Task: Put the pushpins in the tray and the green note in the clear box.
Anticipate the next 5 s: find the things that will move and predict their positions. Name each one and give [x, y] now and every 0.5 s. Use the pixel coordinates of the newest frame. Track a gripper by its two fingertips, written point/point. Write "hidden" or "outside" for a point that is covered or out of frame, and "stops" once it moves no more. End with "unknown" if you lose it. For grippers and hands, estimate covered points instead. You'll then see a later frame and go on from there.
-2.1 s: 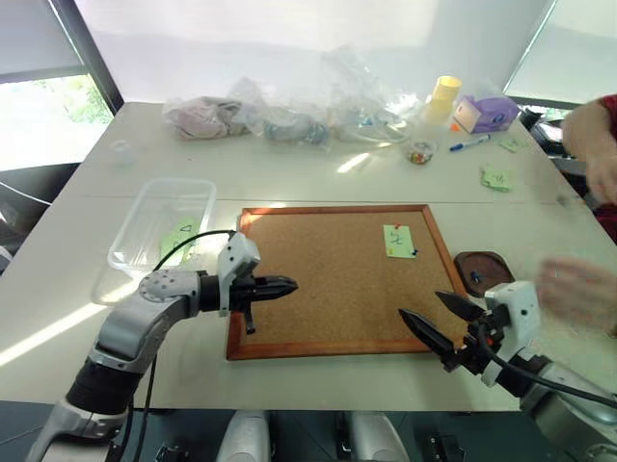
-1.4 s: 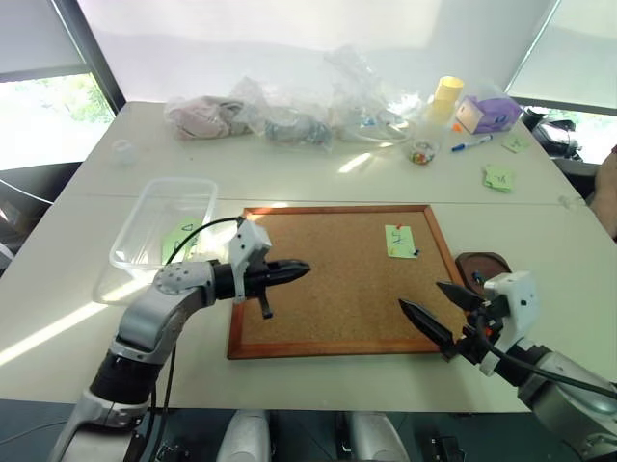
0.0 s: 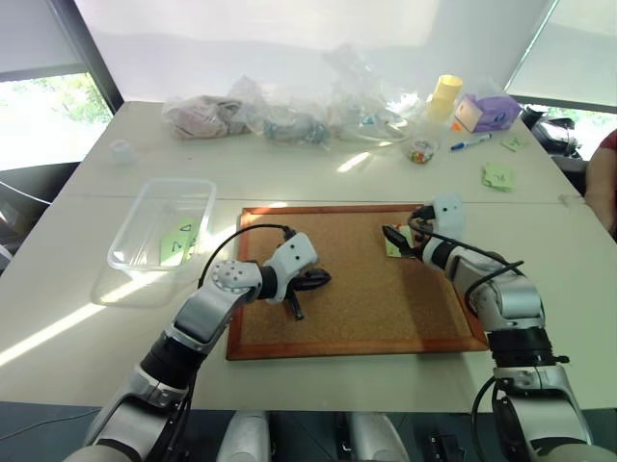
red pushpin: [397, 227] [400, 223] [403, 218] [418, 207] hidden hidden hidden hidden hidden hidden [476, 282]
right gripper: [383, 226]/[410, 220] [393, 222]/[407, 219] [399, 217]/[407, 215] [416, 207]/[420, 205] [438, 227]/[442, 225] [460, 246]/[464, 245] [477, 261]/[481, 260] [477, 256]/[482, 255] [476, 265]/[482, 264] [473, 264]/[494, 260] [473, 240]/[512, 237]

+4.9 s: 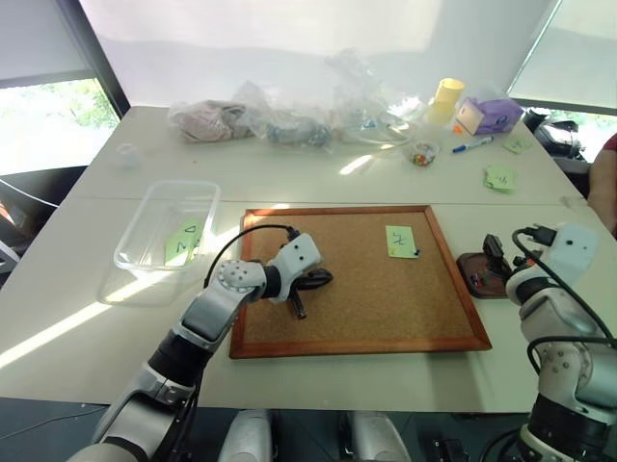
black pushpin: [415, 252] [415, 252] [416, 251] [421, 245] [437, 230] hidden hidden hidden [469, 272] stops
right gripper: [488, 235]/[528, 232] [423, 254]/[457, 250] [404, 246]/[431, 243] [414, 242]/[428, 240] [435, 229]/[439, 227] [496, 242]/[499, 241] [477, 254]/[483, 253] [464, 258]/[491, 254] [478, 228]/[524, 235] [372, 252]/[408, 244] [373, 249]/[395, 244]

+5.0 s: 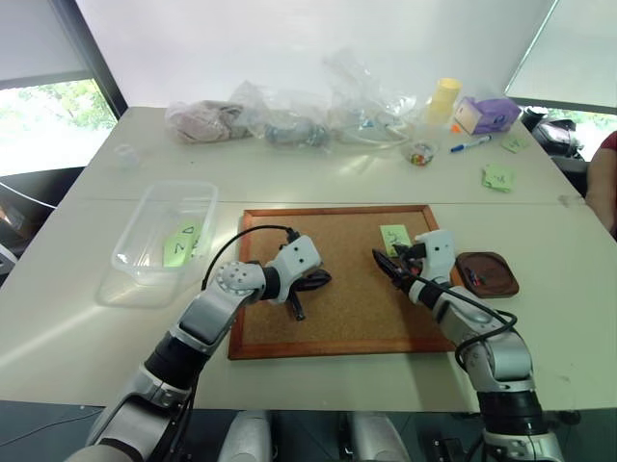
green paper note: [397, 241] [397, 241] [410, 219] [417, 211] [404, 194] [405, 194] [401, 196] [390, 222] [387, 237] [361, 209] [329, 175]
left gripper: [332, 278]/[328, 274] [331, 278]/[327, 274] [330, 278]/[326, 274] [356, 217]/[336, 207] [409, 190]/[397, 186] [412, 181]/[403, 179] [404, 193]/[399, 191] [396, 212]/[391, 210] [393, 227]/[389, 225] [367, 199]/[362, 197] [334, 162]/[329, 161]
right gripper: [373, 249]/[395, 244] [385, 248]/[392, 245] [400, 225]/[405, 223] [405, 216]/[410, 214] [393, 203]/[398, 201] [392, 204]/[397, 202] [393, 206]/[398, 204] [441, 227]/[446, 225] [492, 260]/[496, 259] [473, 240]/[499, 236] [449, 212]/[500, 206]

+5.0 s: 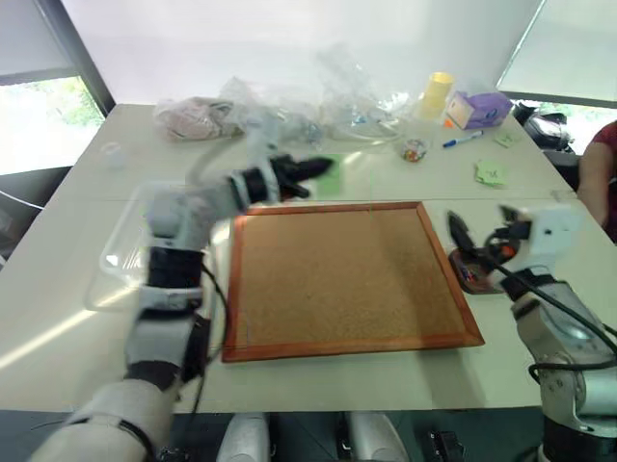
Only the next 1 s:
red pushpin: [469, 279] [481, 284] [485, 286]
black pushpin: [462, 269] [472, 274] [476, 276]
green paper note: [329, 175] [199, 216] [186, 228]
left gripper: [334, 162]/[329, 161] [203, 207]/[199, 205] [191, 200]/[164, 192]
right gripper: [449, 212]/[500, 206] [337, 266]/[369, 238] [330, 271]/[360, 243]

